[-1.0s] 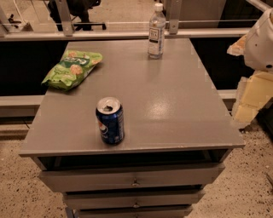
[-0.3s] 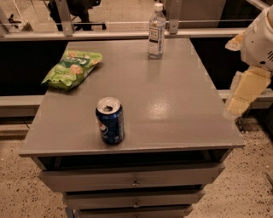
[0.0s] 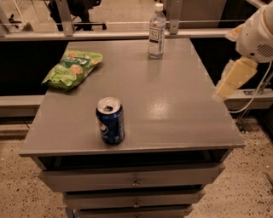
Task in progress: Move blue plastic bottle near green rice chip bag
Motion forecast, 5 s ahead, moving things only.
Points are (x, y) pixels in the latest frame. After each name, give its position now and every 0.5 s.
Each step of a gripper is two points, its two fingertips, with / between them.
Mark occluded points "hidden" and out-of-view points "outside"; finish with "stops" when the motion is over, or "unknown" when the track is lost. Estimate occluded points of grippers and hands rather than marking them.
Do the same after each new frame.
robot gripper: (216, 98)/(226, 36) (201, 78)/(222, 26) (194, 68)/(222, 20) (188, 66)/(216, 22) (170, 61)/(200, 28) (150, 54)/(175, 31) (141, 47)/(163, 26) (141, 42)/(155, 30) (142, 36)/(151, 31) (148, 33)/(156, 28) (146, 35)/(154, 29)

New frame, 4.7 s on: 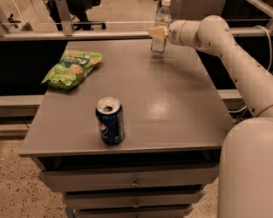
clear plastic bottle: (161, 28) (157, 30) (152, 33) (133, 39) (117, 43) (103, 49) (94, 52) (91, 56) (89, 57) stops
robot gripper: (150, 32)/(158, 28) (145, 36)/(152, 30) (140, 40)/(147, 32) (122, 47)/(129, 37) (106, 53)/(113, 42) (93, 58)/(99, 46) (84, 62)/(90, 49) (80, 65)/(86, 51) (79, 72)/(85, 48) (79, 78)/(87, 44) (82, 77)/(90, 43)

